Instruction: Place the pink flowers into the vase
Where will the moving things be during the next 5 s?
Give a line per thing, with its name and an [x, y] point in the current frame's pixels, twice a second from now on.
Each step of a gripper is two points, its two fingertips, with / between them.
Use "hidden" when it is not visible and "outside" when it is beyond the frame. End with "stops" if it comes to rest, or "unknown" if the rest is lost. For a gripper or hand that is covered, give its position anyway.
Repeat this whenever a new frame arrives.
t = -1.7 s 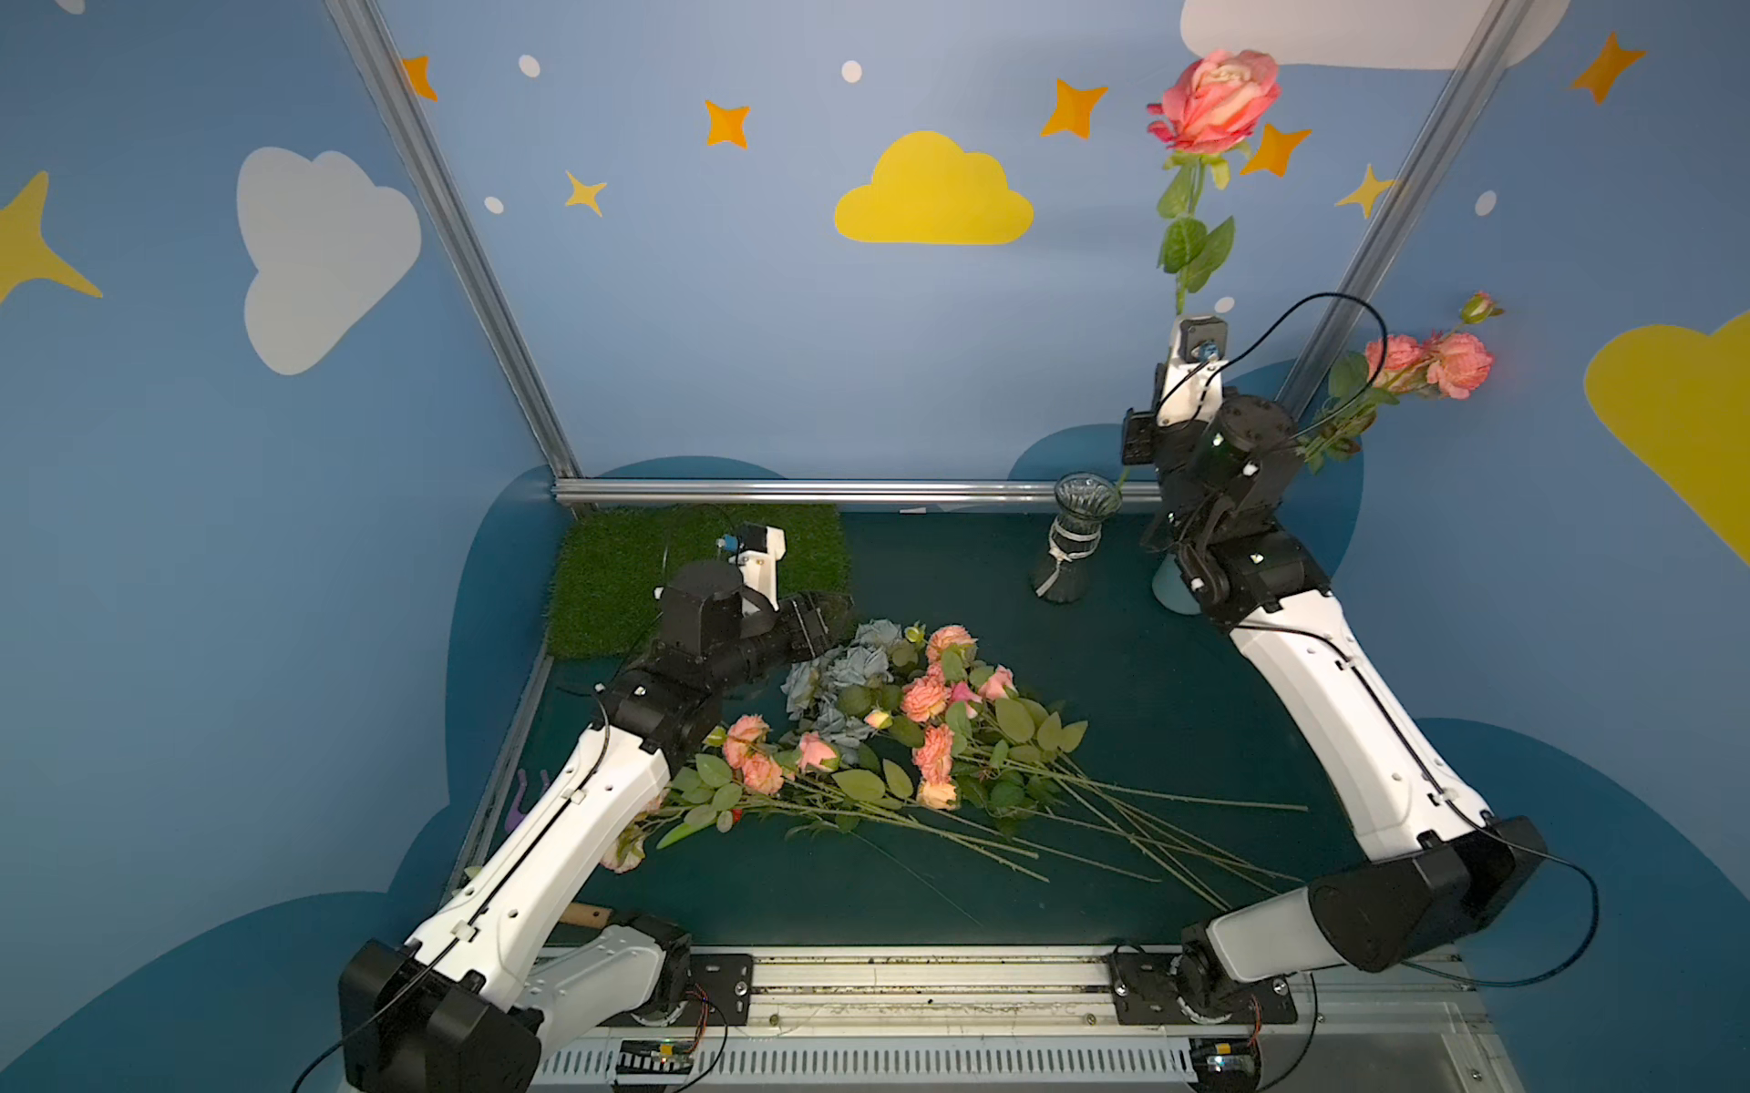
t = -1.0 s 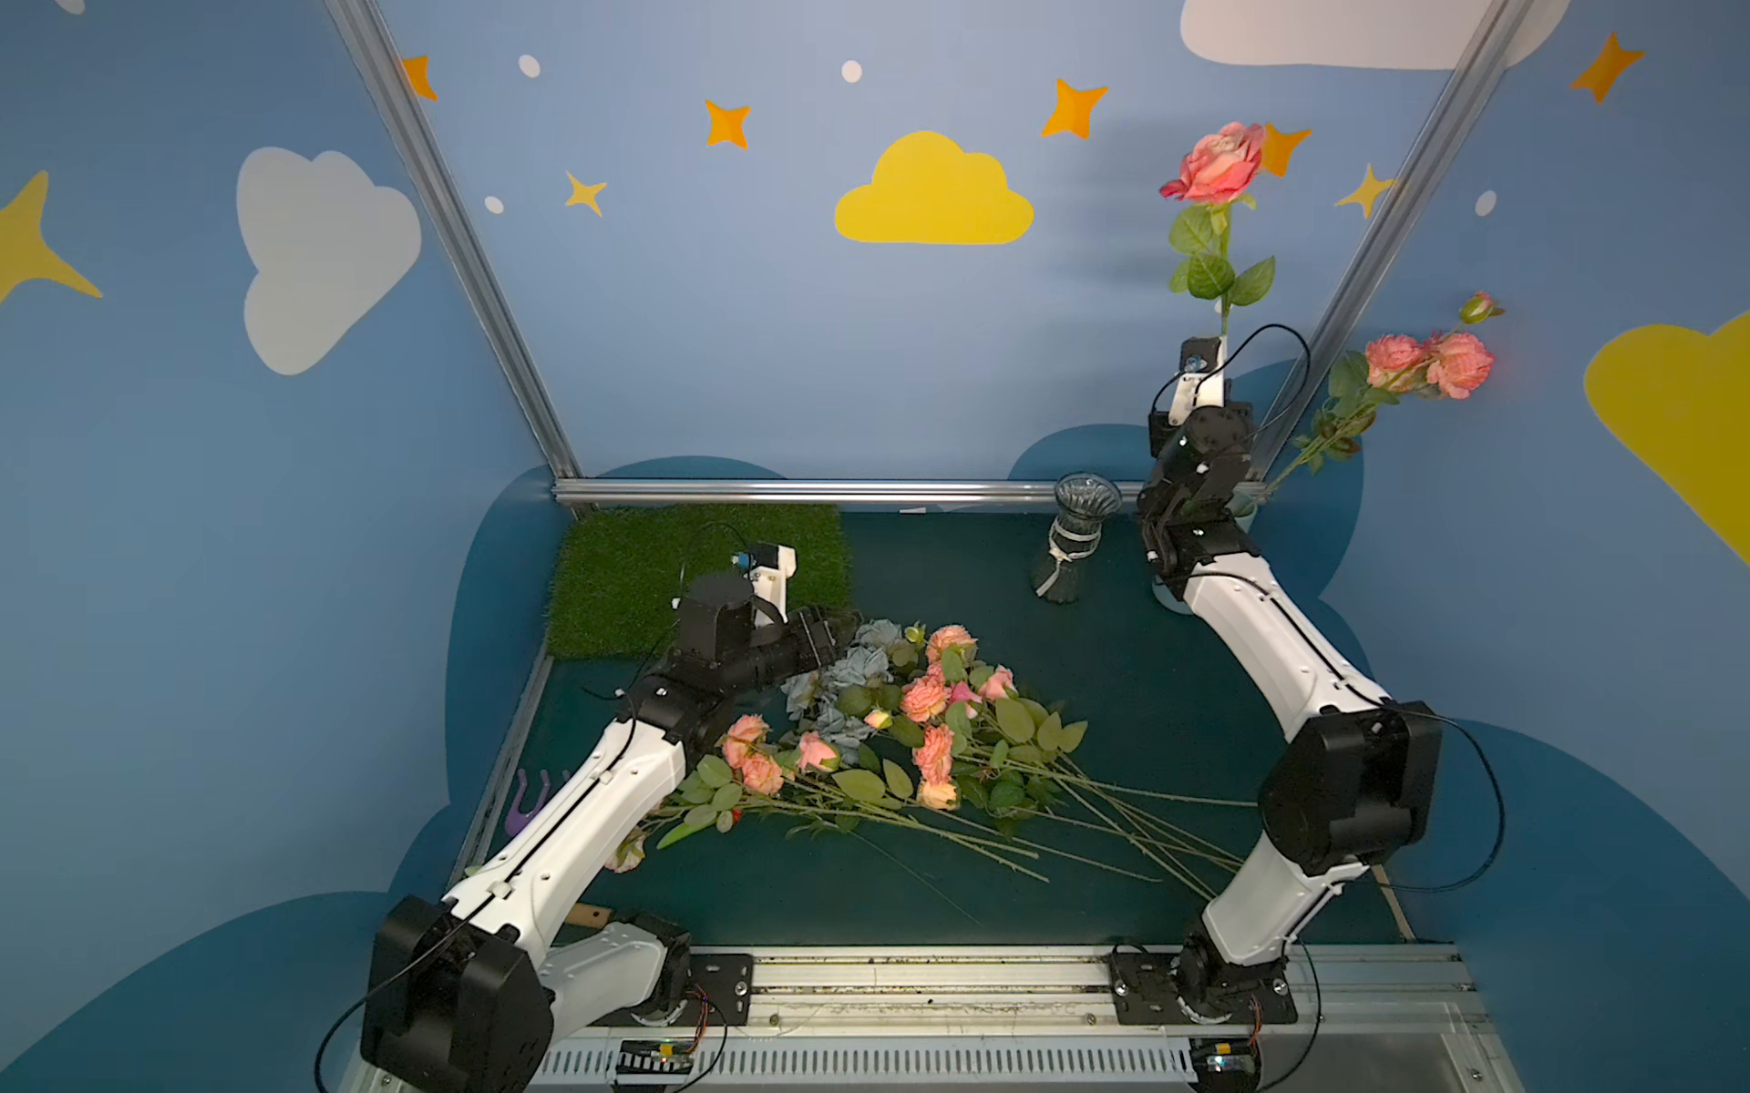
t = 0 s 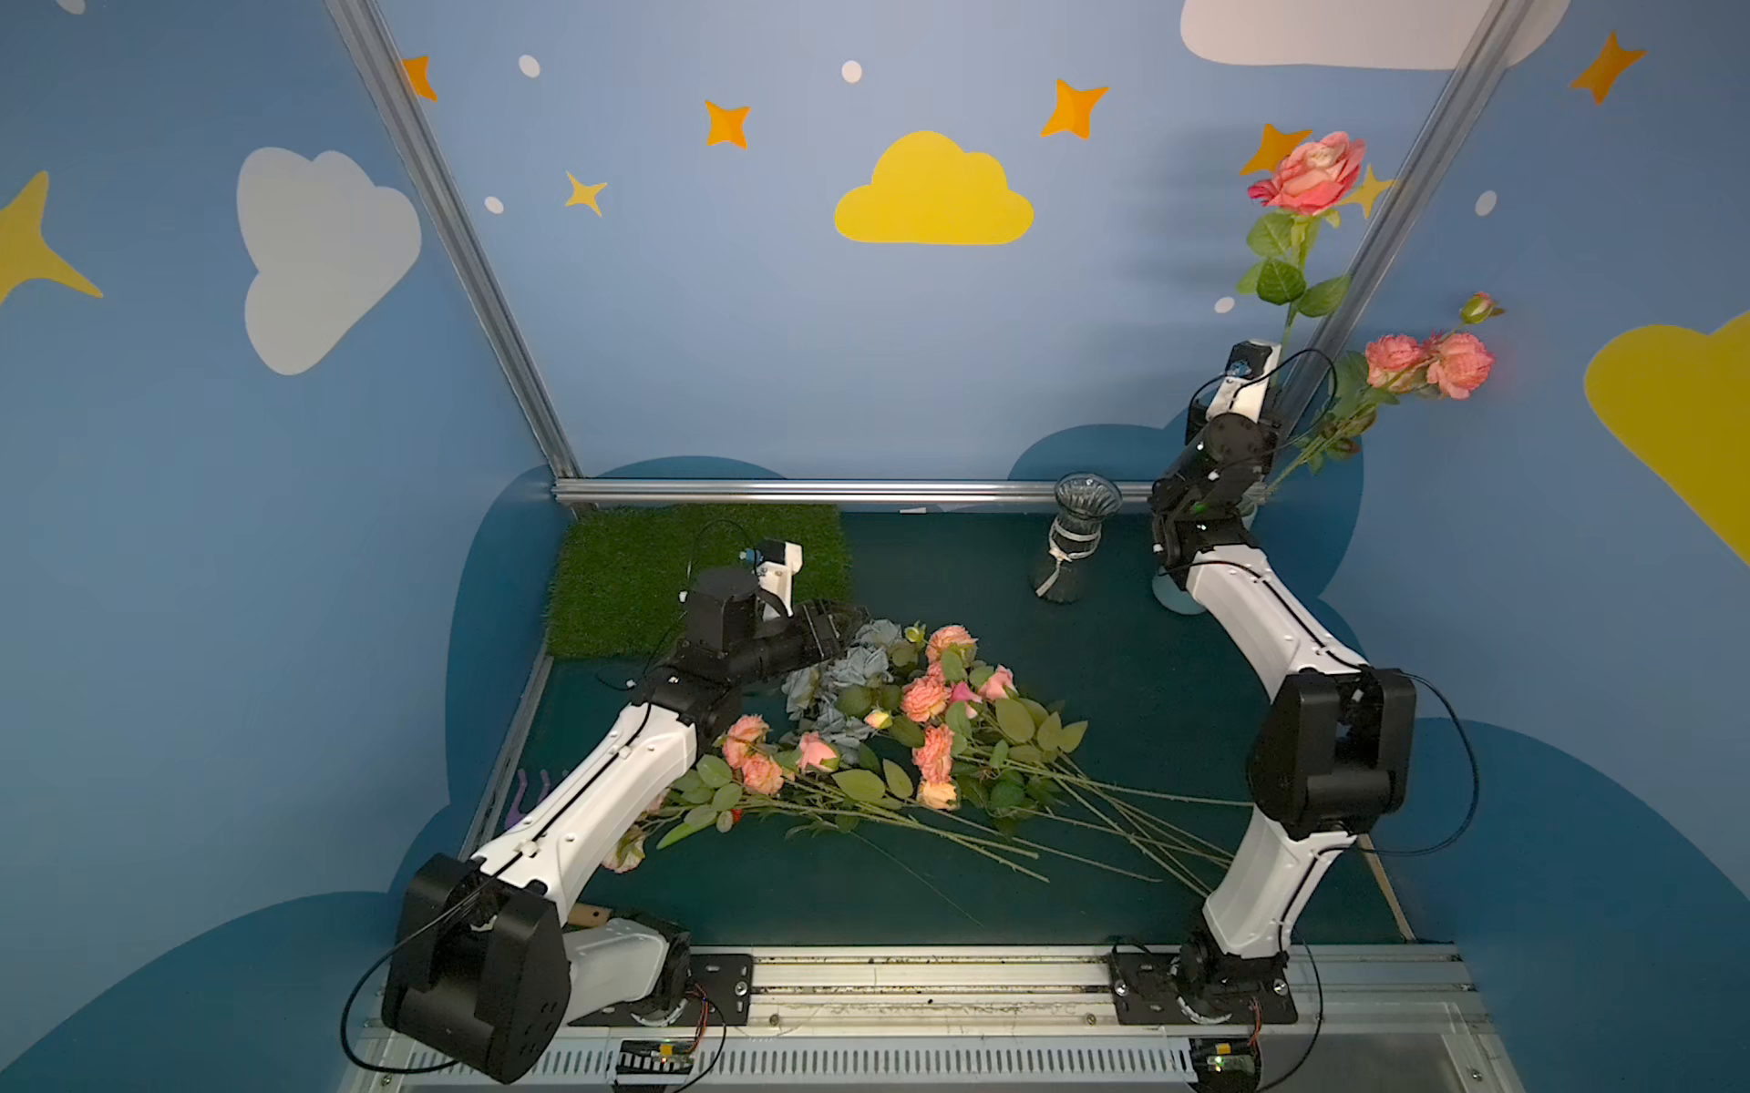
single pink rose: [1285, 312] [1290, 376] [1290, 419] [1280, 404] stops
left gripper: [870, 609]/[875, 634] [870, 609]/[875, 634] [873, 616]/[878, 641] [870, 657]/[874, 681] [810, 748]/[821, 769] [791, 789]/[802, 811] [784, 798]/[795, 820] [771, 803]/[782, 825] [776, 803]/[782, 814] [782, 798]/[785, 806] [793, 792]/[796, 801]
right gripper: [1236, 437]/[1244, 437] [1241, 456]/[1249, 458] [1226, 470]/[1240, 472] [1160, 490]/[1191, 487] [1110, 582]/[1127, 569] [1062, 641]/[1072, 619] [1055, 664]/[1061, 640] stops

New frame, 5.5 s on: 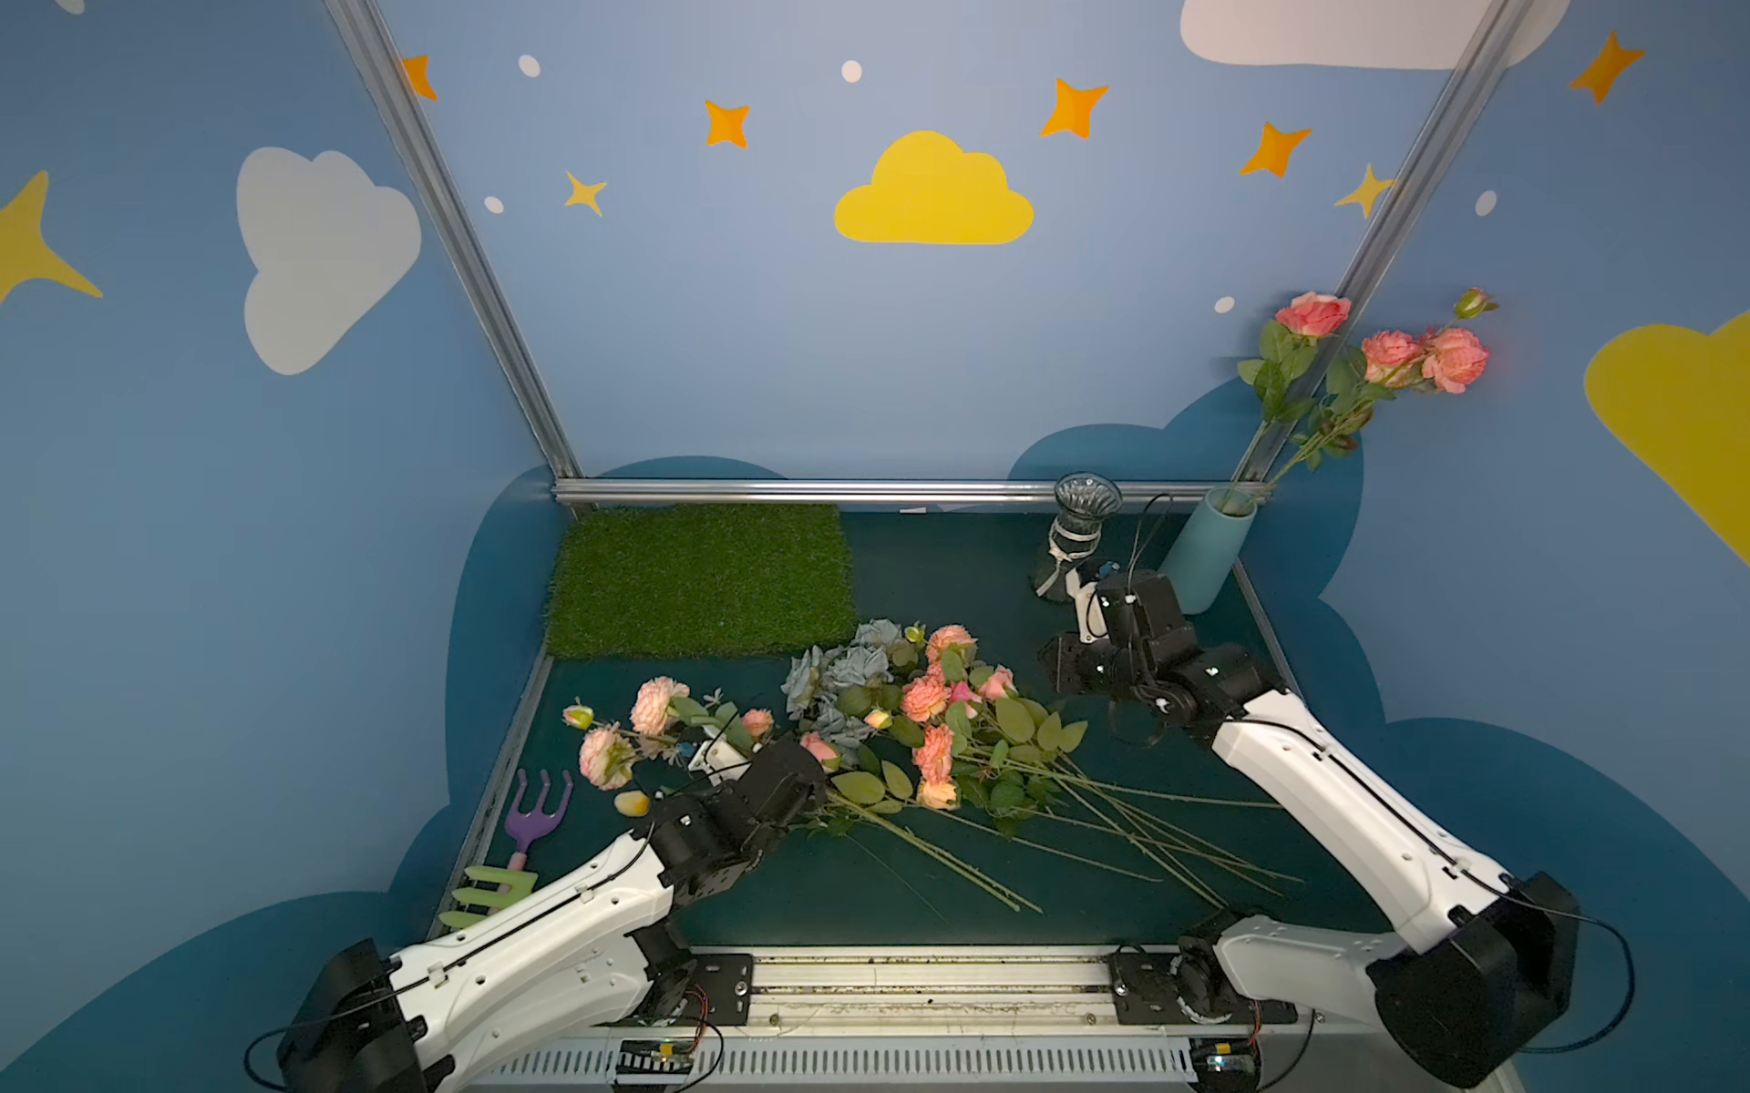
pale pink rose spray with bud: [749, 781] [790, 663] [869, 539] [907, 496] [913, 492] [916, 494] [921, 500] [932, 504] [981, 481] [1117, 384] [1183, 262]
left gripper: [812, 784]/[815, 792] [866, 707]/[869, 715] [918, 611]/[920, 619] [939, 563]/[939, 571] [943, 563]/[943, 571] [946, 564]/[946, 572] [951, 568]/[951, 576] [959, 567]/[959, 587] [942, 574]/[944, 606] [902, 610]/[904, 640] [890, 633]/[892, 661]
right gripper: [1039, 667]/[1045, 642] [1032, 666]/[1037, 641] [1013, 649]/[1017, 622] [987, 605]/[986, 578] [962, 598]/[959, 573] [952, 613]/[951, 586] [947, 616]/[947, 597] [953, 614]/[953, 604] [985, 596]/[986, 587] [1080, 537]/[1086, 530] [1129, 455]/[1138, 452]

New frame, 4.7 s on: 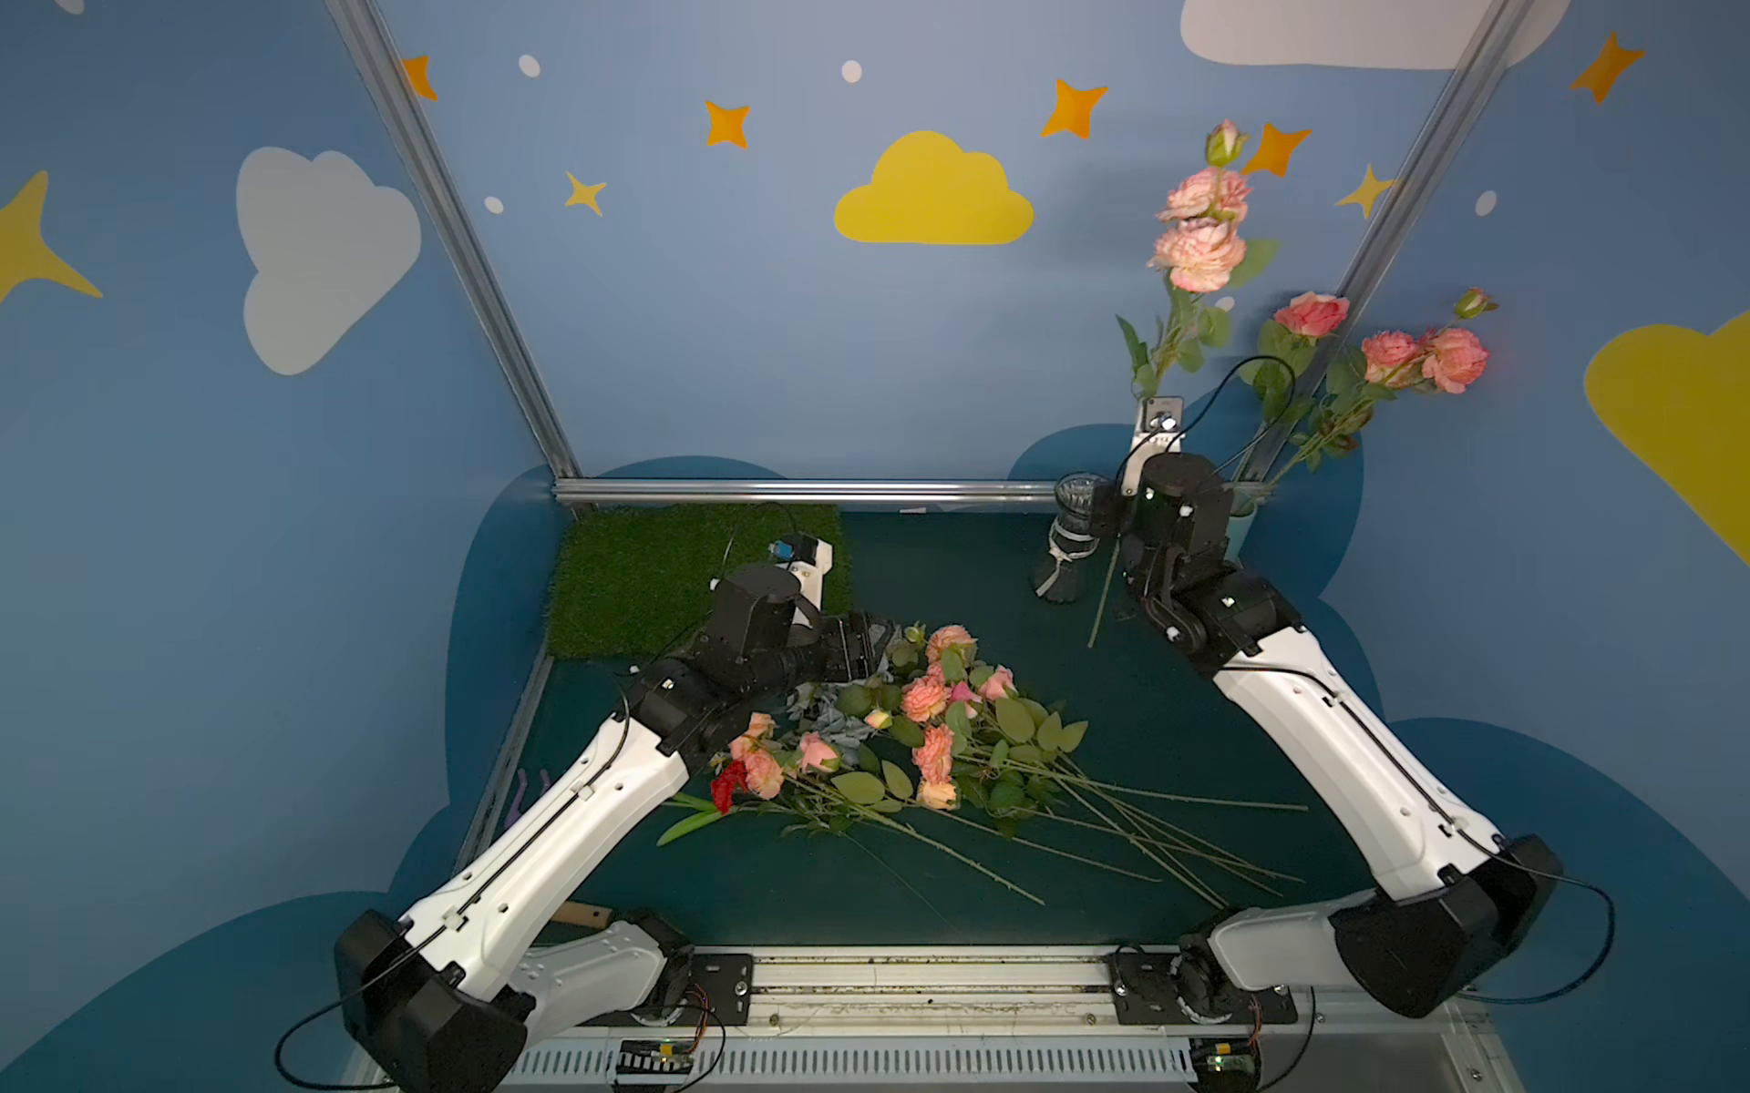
single pink rose: [1280, 404] [1280, 404] [1280, 404] [1280, 404] [1280, 404] [1273, 407] [1232, 437] [1209, 459] [1207, 457] stops
pale pink rose spray with bud: [1181, 333] [1184, 227] [1227, 230] [1280, 256] [1351, 317] [1380, 317] [1400, 283] [1408, 245] [1427, 235] [1387, 279] [1363, 369]
right gripper: [1124, 508]/[1132, 503] [1132, 429]/[1140, 426] [1178, 419]/[1186, 418] [1221, 419]/[1229, 420] [1258, 434]/[1266, 437] [1267, 437]/[1275, 439] [1269, 425]/[1277, 427] [1267, 412]/[1275, 415] [1284, 406]/[1293, 409] [1273, 423]/[1282, 425] [1246, 444]/[1268, 450]

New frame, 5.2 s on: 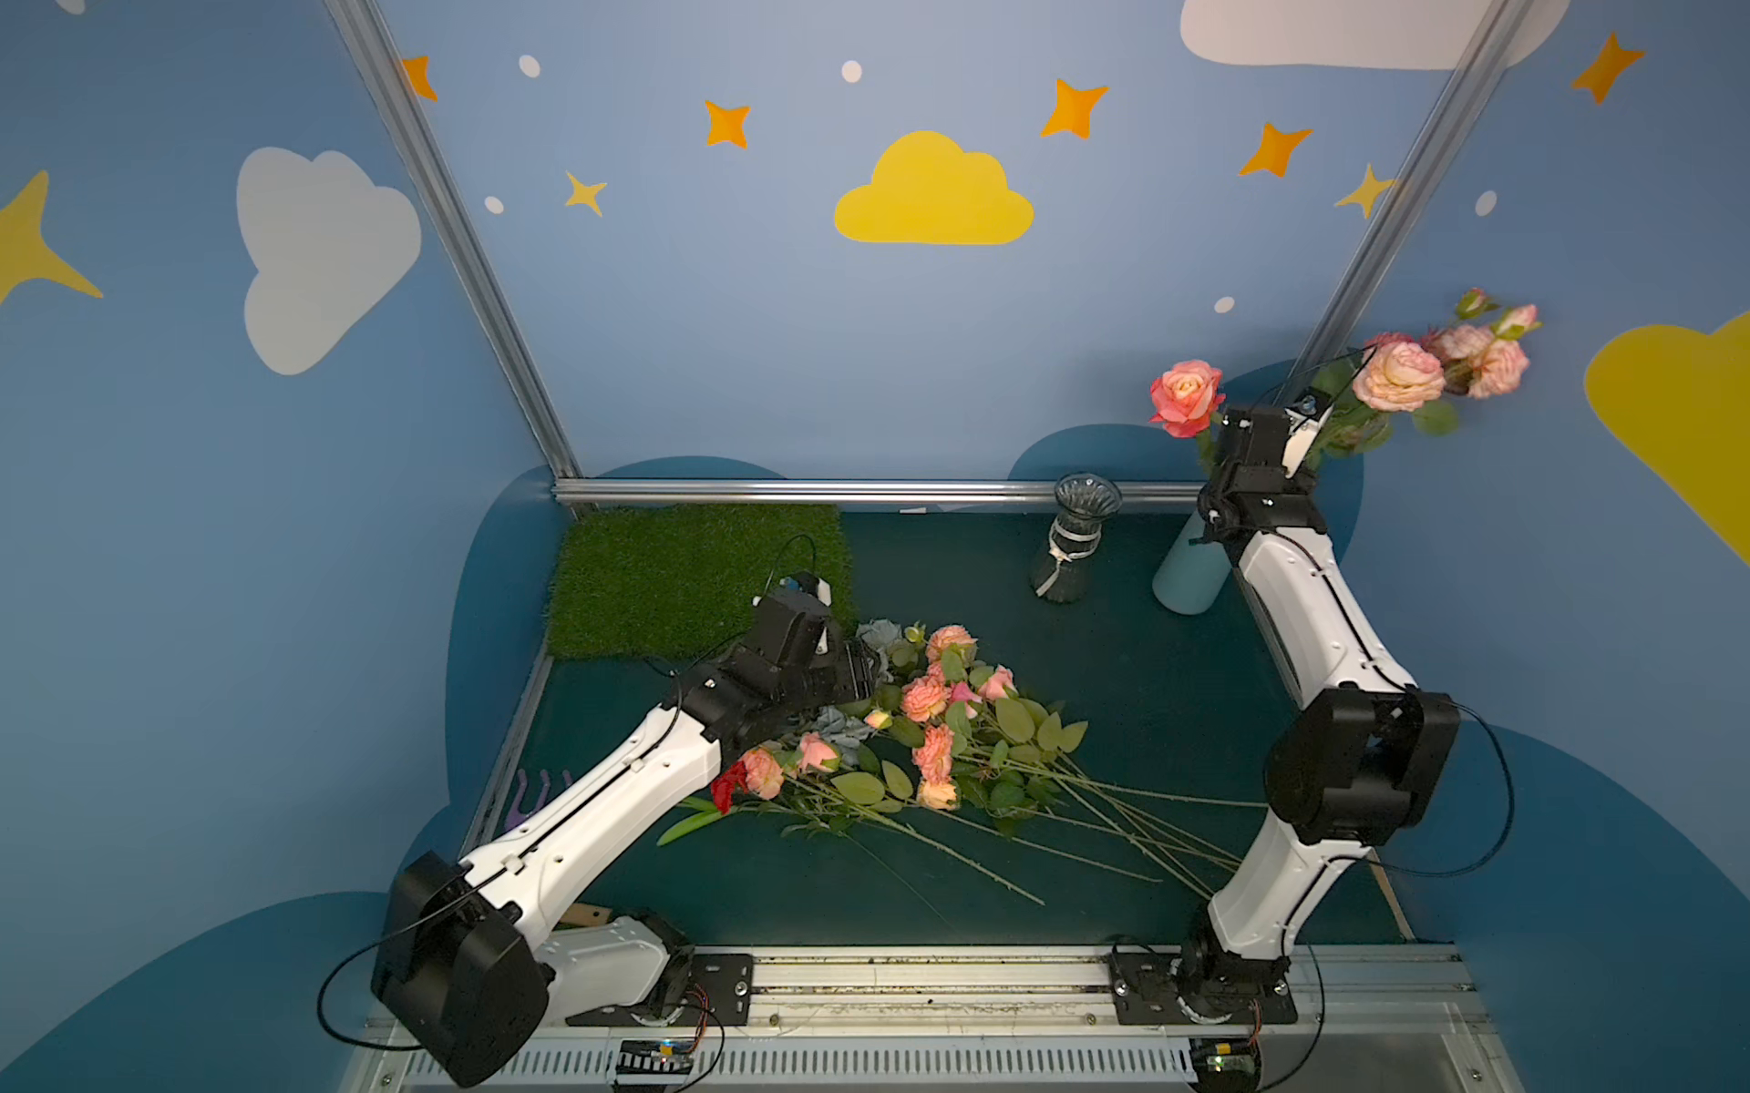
pale pink rose spray with bud: [1364, 410] [1323, 446] [1340, 480] [1376, 475] [1353, 474] stops
coral pink rose spray with bud: [842, 798] [842, 798] [842, 798] [842, 798] [845, 795] [856, 784] [867, 746] [824, 668] [802, 633] [837, 599] [921, 573]
left gripper: [878, 650]/[883, 678] [828, 723]/[838, 746] [839, 767]/[850, 789] [874, 781]/[885, 801] [892, 800]/[900, 815] [896, 810]/[902, 819] [912, 805]/[918, 813] [887, 760]/[893, 768] [866, 720]/[872, 728] [879, 684]/[883, 692] [940, 654]/[942, 662]
right gripper: [1236, 451]/[1266, 459] [1133, 531]/[1154, 523] [1082, 596]/[1094, 576] [1079, 631]/[1087, 606] [1086, 639]/[1094, 614] [1088, 637]/[1096, 612] [1088, 637]/[1097, 612] [1079, 637]/[1088, 612] [1010, 646]/[1012, 621] [961, 654]/[958, 630] [964, 625]/[961, 601]

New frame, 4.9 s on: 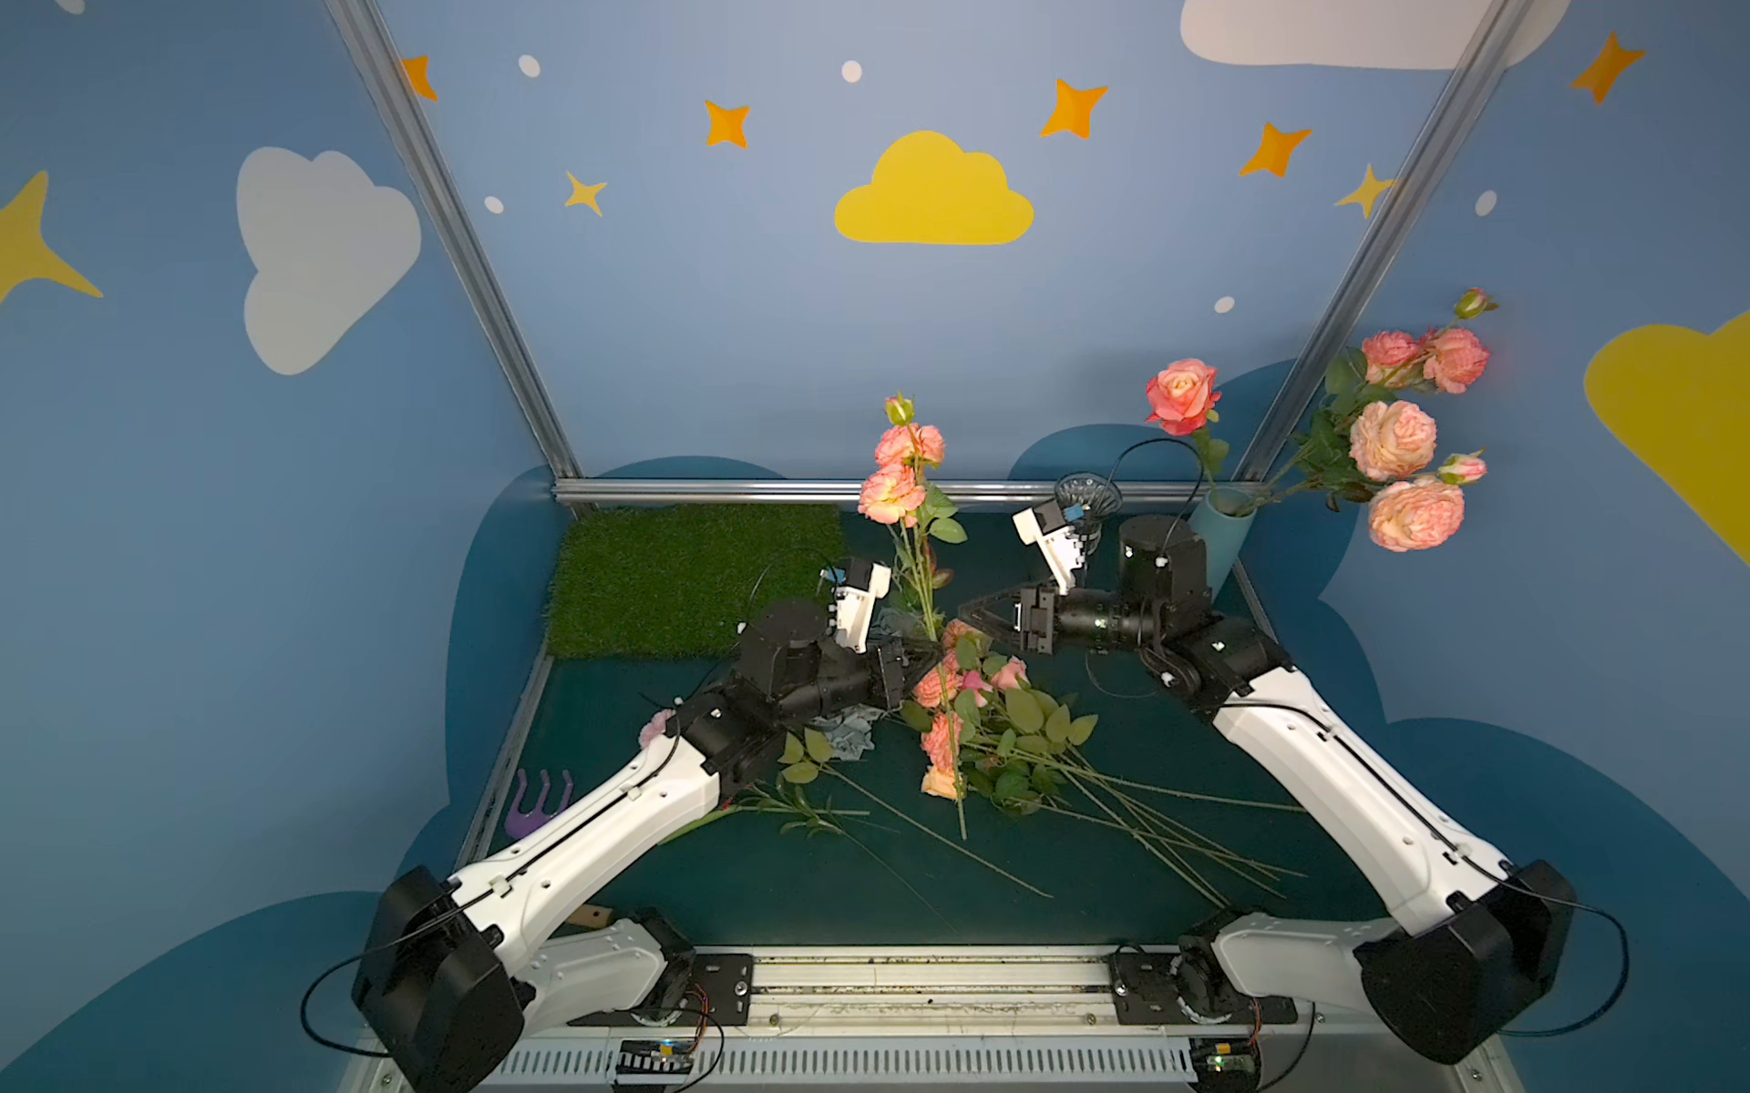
coral pink rose spray with bud: [916, 571] [940, 578] [943, 566] [935, 545] [943, 549] [964, 531] [1069, 440] [1304, 246] [1302, 268] [1304, 300] [1296, 324]
left gripper: [935, 653]/[938, 661] [959, 658]/[960, 666] [957, 648]/[957, 656] [953, 632]/[953, 640] [958, 633]/[958, 644] [958, 629]/[959, 654] [938, 631]/[941, 661] [913, 650]/[916, 680] [894, 642]/[900, 672] stops
right gripper: [965, 626]/[962, 601] [958, 623]/[955, 599] [965, 645]/[962, 620] [966, 671]/[964, 647] [958, 676]/[958, 657] [973, 656]/[974, 648] [1042, 590]/[1045, 582] [1198, 437]/[1206, 434] [1222, 443]/[1230, 443] [1234, 449]/[1242, 449] [1236, 457]/[1244, 457]

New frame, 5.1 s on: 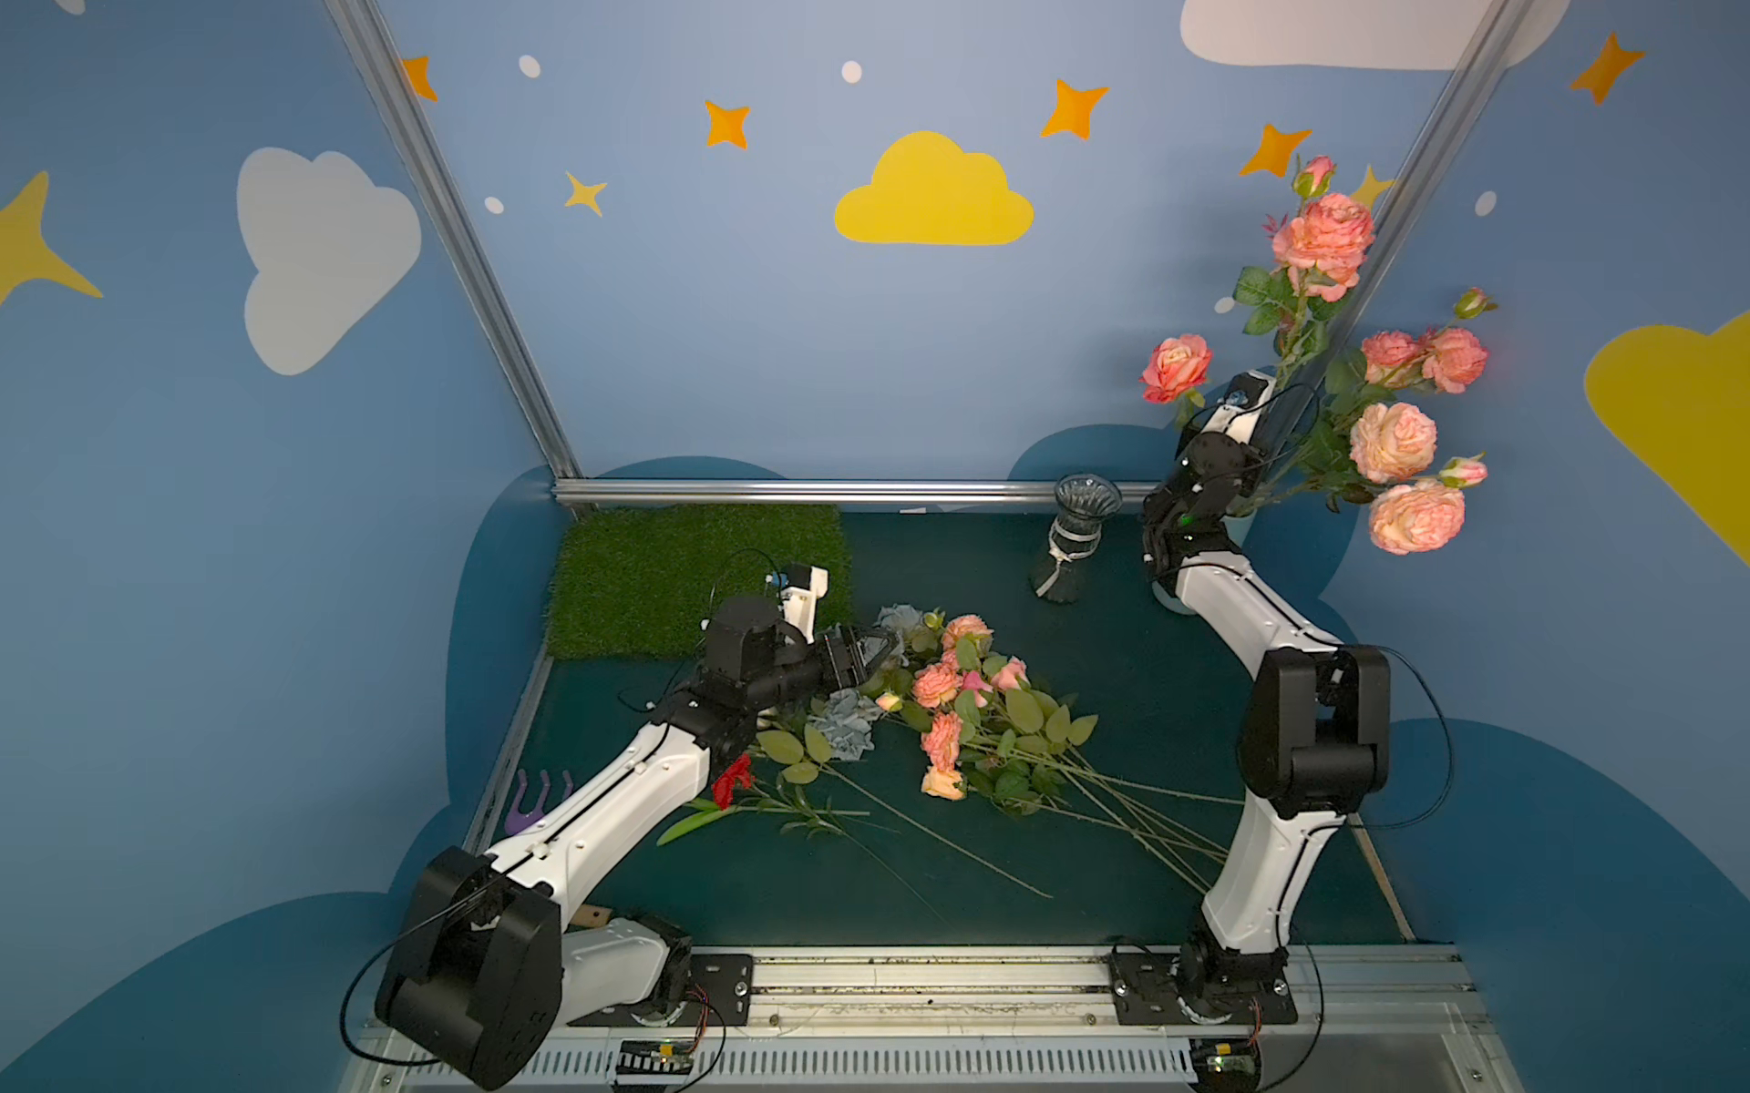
coral pink rose spray with bud: [1293, 328] [1332, 350] [1269, 404] [1243, 426] stops
left gripper: [891, 637]/[897, 667] [886, 637]/[891, 667] [874, 639]/[880, 667] [857, 675]/[865, 700] [836, 734]/[848, 757] [837, 757]/[850, 779] [848, 752]/[862, 772] [858, 741]/[872, 760] [859, 741]/[871, 758] [867, 728]/[878, 746] [882, 716]/[892, 735]
right gripper: [1236, 459]/[1244, 459] [1252, 467]/[1261, 470] [1205, 467]/[1231, 470] [1174, 504]/[1203, 502] [1153, 564]/[1176, 555] [1132, 618]/[1146, 598] [1134, 643]/[1143, 619] [1130, 653]/[1138, 628] [1141, 655]/[1149, 630] stops

